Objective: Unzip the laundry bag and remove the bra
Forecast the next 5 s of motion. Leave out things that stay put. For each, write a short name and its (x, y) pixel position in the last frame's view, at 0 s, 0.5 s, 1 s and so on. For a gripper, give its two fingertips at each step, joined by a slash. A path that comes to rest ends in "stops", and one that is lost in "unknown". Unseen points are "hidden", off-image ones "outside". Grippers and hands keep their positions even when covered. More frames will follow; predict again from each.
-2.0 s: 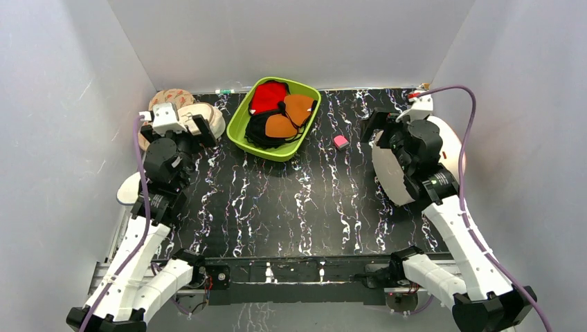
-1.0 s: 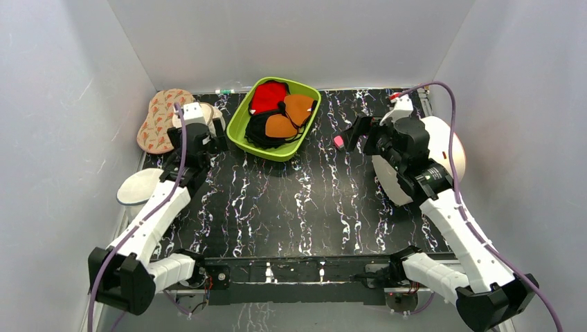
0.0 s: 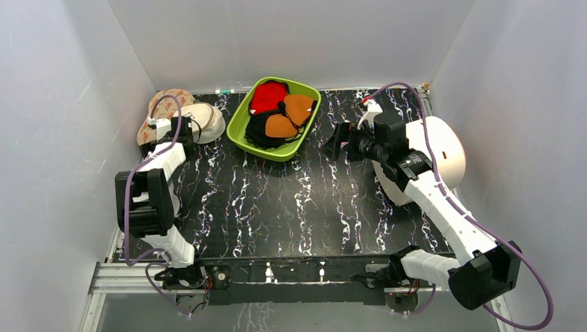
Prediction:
robot's left gripper: (149, 172)/(171, 163) (158, 176)/(174, 169) (165, 168)/(169, 166) (173, 156)/(173, 156) (192, 138)/(192, 138) (233, 131)/(233, 131) (171, 145)/(198, 137) (153, 177)/(175, 167) (162, 175)/(165, 174) (166, 167)/(166, 167) (150, 173)/(172, 159)
robot's right gripper: (320, 148)/(342, 146) (317, 148)/(338, 147) (316, 152)/(336, 152) (313, 153)/(332, 154) (312, 157)/(331, 158) (311, 159)/(330, 160) (309, 160)/(327, 161) (306, 160)/(323, 162) (306, 158)/(323, 159) stops

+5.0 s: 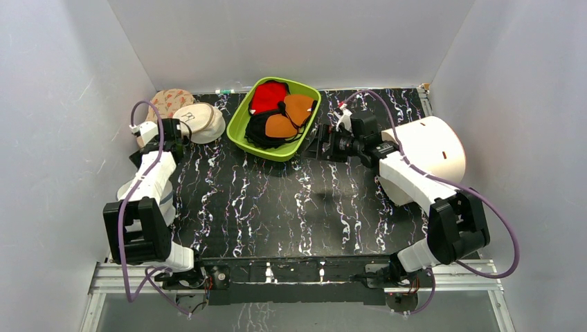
white mesh laundry bag: (149, 199) (149, 199) (151, 199) (210, 172) (265, 177) (280, 196) (280, 197) (280, 195) stops
robot's left gripper: (148, 177)/(170, 162) (154, 201)/(168, 192) (163, 184)/(163, 184) (210, 151)/(210, 151) (264, 172)/(264, 173) (275, 185)/(275, 185) (277, 186)/(281, 193) (273, 187)/(282, 198) (275, 190)/(276, 191) stops
robot's right gripper: (302, 155)/(319, 157) (300, 155)/(316, 156) (301, 155)/(317, 156) (302, 156)/(318, 157) (295, 168)/(310, 164) (286, 181)/(295, 176) (290, 188)/(301, 185) (293, 179)/(306, 177) (295, 178)/(313, 170) (282, 187)/(287, 182) (283, 186)/(287, 182)

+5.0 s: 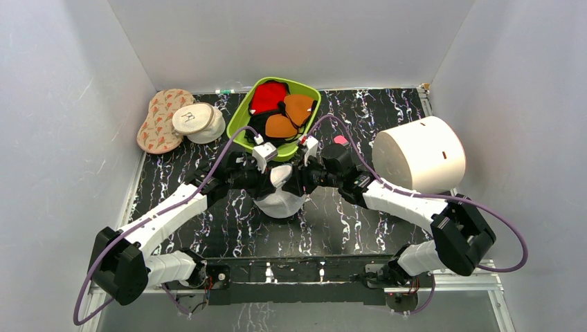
white mesh laundry bag: (280, 192) (280, 191) (280, 191) (280, 191) (280, 190) (281, 192) (272, 197) (266, 199) (266, 198) (269, 197) (271, 195)
robot's right gripper: (282, 187)/(286, 183) (284, 185)/(286, 183) (282, 183)/(283, 182) (285, 179)/(285, 179) (298, 168)/(298, 168) (294, 174)/(294, 174) (279, 187)/(279, 187) (280, 185)/(280, 185) (283, 179)/(283, 179) (294, 175)/(294, 175) (286, 174)/(286, 174)

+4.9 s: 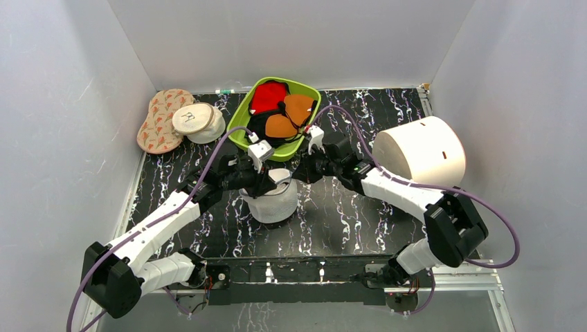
white mesh laundry bag: (271, 196) (274, 192) (274, 195) (274, 198) (275, 198) (274, 198) (276, 202) (276, 203) stops
robot's right gripper: (292, 175)/(292, 175) (282, 180)/(282, 180) (278, 184)/(278, 184) (291, 171)/(291, 171) (289, 174)/(289, 174) (286, 182)/(286, 182) (281, 180)/(281, 180) (279, 186)/(279, 186) (277, 191)/(277, 191) (279, 183)/(279, 183) (290, 177)/(290, 177)

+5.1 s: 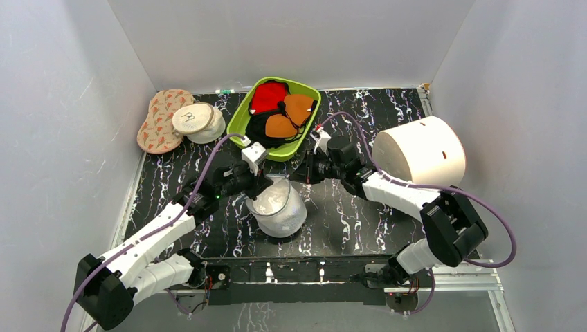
robot's left gripper: (273, 181)/(273, 181) (270, 180)/(279, 190) (265, 177)/(279, 190) (260, 171)/(276, 186) (253, 174)/(269, 192) (260, 161)/(278, 183) (268, 177)/(283, 194) (271, 184)/(278, 190) (272, 189)/(272, 189) (266, 185)/(266, 185) (266, 182)/(266, 182)
robot's right gripper: (290, 176)/(290, 176) (281, 185)/(281, 185) stops

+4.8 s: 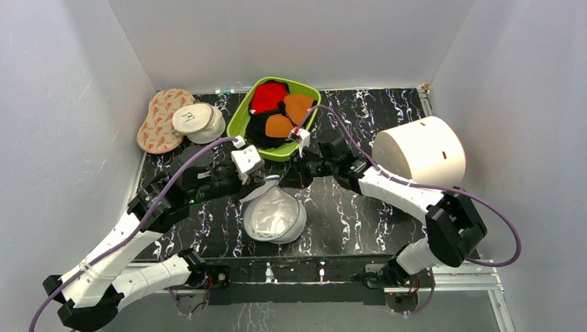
white mesh laundry bag: (274, 212) (272, 210) (270, 207) (271, 200) (272, 196) (272, 195) (269, 198) (264, 199) stops
robot's left gripper: (266, 181)/(266, 181) (268, 181)/(268, 181) (270, 173)/(270, 173) (257, 157)/(257, 157) (253, 152)/(253, 152) (250, 162)/(250, 162) (250, 162)/(250, 162) (208, 163)/(238, 162) (222, 174)/(250, 173) (204, 173)/(232, 169) (246, 182)/(266, 179)
robot's right gripper: (279, 184)/(279, 184) (269, 185)/(269, 185) (267, 182)/(267, 182) (295, 179)/(311, 174) (281, 207)/(300, 199) (302, 199)/(320, 193) (290, 185)/(313, 178) (296, 187)/(317, 181) (271, 177)/(292, 168) (262, 176)/(279, 172) (289, 186)/(306, 184)

